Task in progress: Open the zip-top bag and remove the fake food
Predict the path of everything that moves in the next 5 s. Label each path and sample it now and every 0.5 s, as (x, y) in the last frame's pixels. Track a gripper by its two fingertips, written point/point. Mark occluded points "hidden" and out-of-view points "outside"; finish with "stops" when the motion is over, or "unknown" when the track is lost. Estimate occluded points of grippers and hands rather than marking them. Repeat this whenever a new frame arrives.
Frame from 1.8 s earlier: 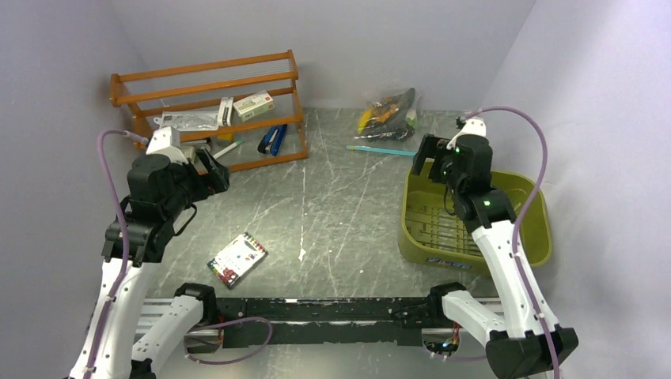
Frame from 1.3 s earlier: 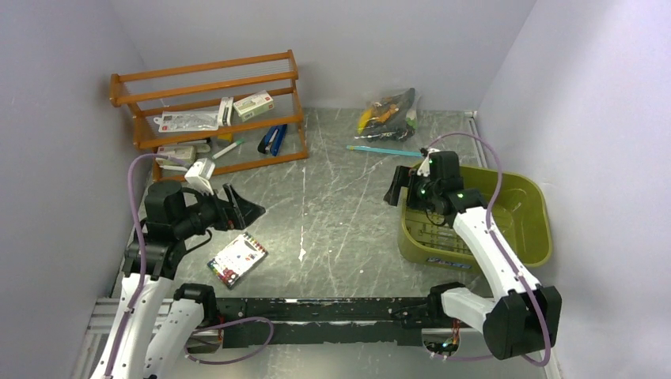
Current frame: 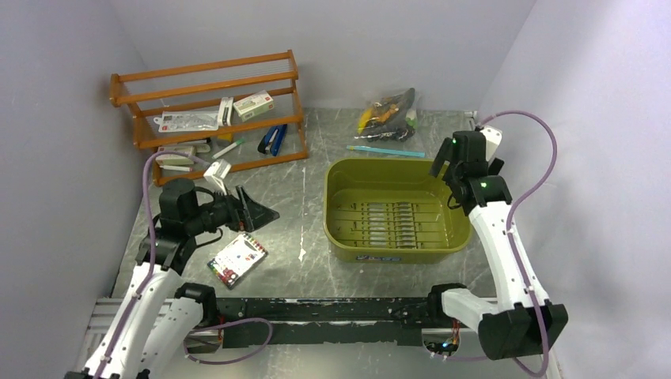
olive green plastic bin: (397, 210) (380, 209) (341, 210) (322, 211) (320, 211) (309, 210) (299, 209) (292, 209) (280, 209) (270, 208) (263, 209)
white pack of coloured markers: (237, 260) (237, 260) (237, 260) (237, 260) (237, 260) (237, 260) (237, 260) (237, 260) (230, 256) (223, 252) (218, 249)
robot's left gripper: (263, 212)/(278, 214) (276, 220)/(289, 224) (260, 216)/(278, 218) (243, 226)/(262, 220) (256, 239)/(273, 233) (261, 217)/(281, 207) (247, 197)/(272, 188) (239, 199)/(266, 193) (228, 193)/(255, 186) (204, 182)/(233, 174) (218, 172)/(245, 167)
robot's right gripper: (442, 168)/(475, 182) (432, 190)/(461, 206) (382, 217)/(404, 225) (383, 195)/(410, 200) (357, 184)/(383, 181) (354, 213)/(376, 210) (330, 243)/(350, 238) (326, 235)/(350, 234) (298, 249)/(323, 244) (298, 228)/(327, 223) (287, 234)/(312, 226)

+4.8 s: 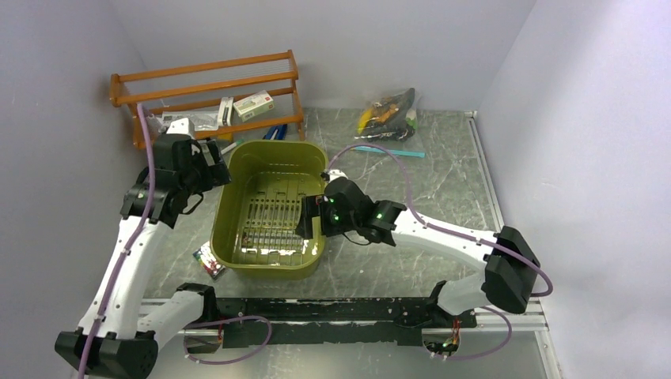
olive green plastic bin: (270, 208) (255, 209) stops
robot's left gripper: (196, 179)/(227, 170) (239, 168)/(261, 166) (298, 188)/(318, 194) (315, 203)/(340, 209) (292, 210)/(317, 214) (291, 210)/(317, 214) (290, 209)/(316, 212) (289, 209)/(315, 212) (285, 207)/(311, 211) (279, 209)/(305, 212) (281, 211)/(306, 214)
robot's right gripper: (297, 230)/(324, 225) (284, 235)/(306, 225) (362, 174)/(392, 180) (407, 163)/(431, 178) (403, 147)/(424, 161) (399, 142)/(412, 151) (405, 150)/(408, 153) (399, 148)/(415, 160) (406, 136)/(428, 140) (408, 150)/(410, 151) (411, 156)/(413, 157)

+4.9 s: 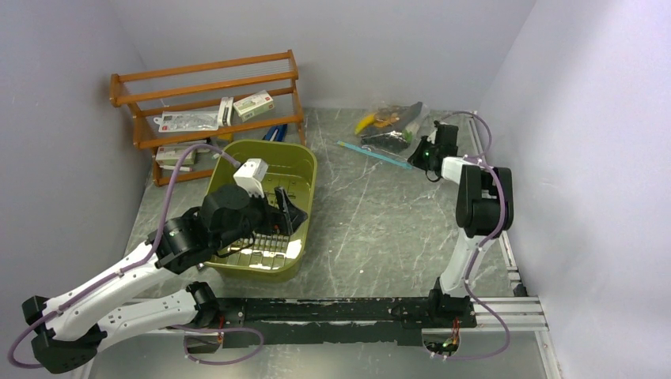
clear zip-top bag of fake food: (386, 132) (386, 132) (386, 132) (397, 177) (399, 204) (399, 214) (385, 212) (370, 209) (363, 228) (357, 238) (349, 235)
robot's left gripper: (280, 210)/(306, 213) (284, 211)/(308, 214) (290, 211)/(314, 215) (329, 222)/(353, 225) (359, 235)/(383, 231) (370, 232)/(387, 225) (384, 226)/(384, 226) (397, 193)/(397, 193) (377, 218)/(377, 218) (357, 227)/(357, 227) (358, 224)/(358, 224)
robot's right gripper: (408, 160)/(410, 160) (398, 144)/(419, 150) (401, 160)/(403, 160) (395, 196)/(395, 197) (393, 224)/(394, 225) (391, 236)/(391, 236) (391, 231)/(394, 233) (432, 174)/(459, 183) (405, 174)/(430, 173) (383, 201)/(398, 181) (381, 200)/(384, 187)

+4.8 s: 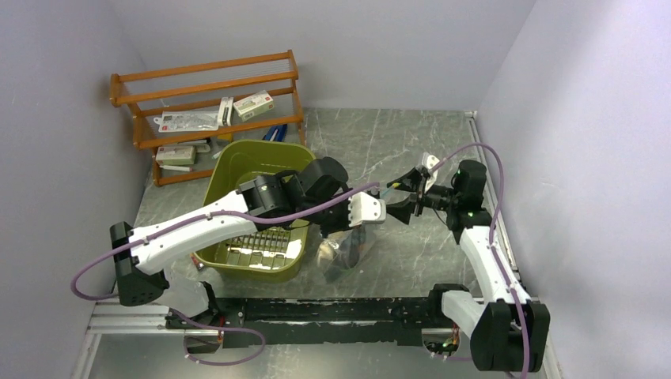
clear zip-top bag of fake food: (348, 237) (350, 232) (352, 228) (354, 225) (358, 225) (350, 226) stops
robot's left gripper: (356, 226)/(356, 226) (356, 218)/(356, 218) (357, 182)/(367, 214) (386, 187)/(394, 213) (382, 197)/(384, 202) (366, 204)/(366, 204) (366, 201)/(366, 201) (366, 202)/(366, 202) (370, 190)/(376, 206) (394, 185)/(398, 201) (396, 197)/(396, 197)
robot's right gripper: (380, 206)/(386, 185) (382, 200)/(383, 196) (386, 198)/(386, 197) (388, 196)/(389, 195) (388, 200)/(388, 198) (387, 202)/(391, 188) (382, 211)/(383, 197) (384, 201)/(385, 193) (385, 198)/(385, 197) stops

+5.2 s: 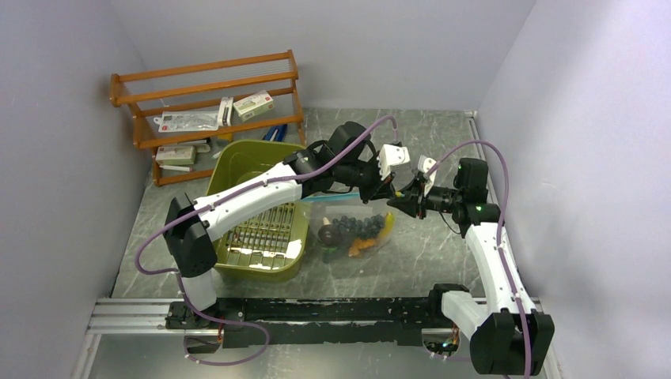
robot's left gripper: (396, 198)/(396, 198) (392, 196)/(393, 199) (395, 193)/(396, 200) (397, 200)/(397, 200) (388, 199)/(388, 199) (388, 197)/(388, 197) (387, 202)/(387, 202) (388, 201)/(388, 201) (382, 198)/(382, 198) (383, 201)/(383, 201) (383, 204)/(383, 204)

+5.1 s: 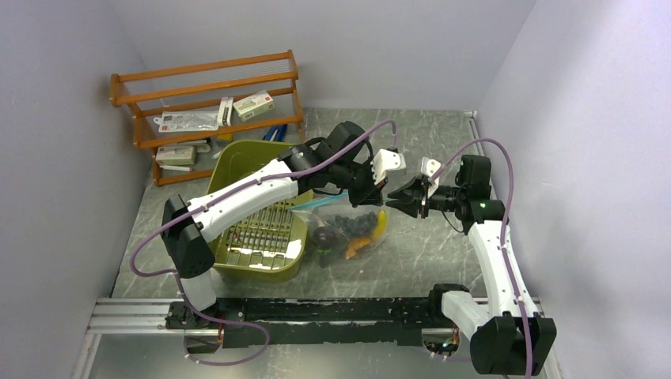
robot's left gripper: (383, 204)/(383, 204) (384, 206)/(384, 206) (383, 204)/(383, 204) (366, 205)/(366, 205) (378, 200)/(378, 200) (380, 206)/(380, 206) (380, 206)/(380, 206) (381, 205)/(381, 205) (372, 203)/(372, 203) (357, 205)/(357, 205) (375, 205)/(375, 205)
robot's right gripper: (386, 202)/(387, 195) (385, 202)/(386, 198) (386, 199)/(386, 198) (388, 193)/(388, 192) (384, 209)/(386, 194) (384, 205)/(386, 193) (384, 203)/(384, 198) (384, 200)/(384, 199) (386, 195)/(387, 194) (391, 188)/(392, 186) (384, 208)/(387, 187)

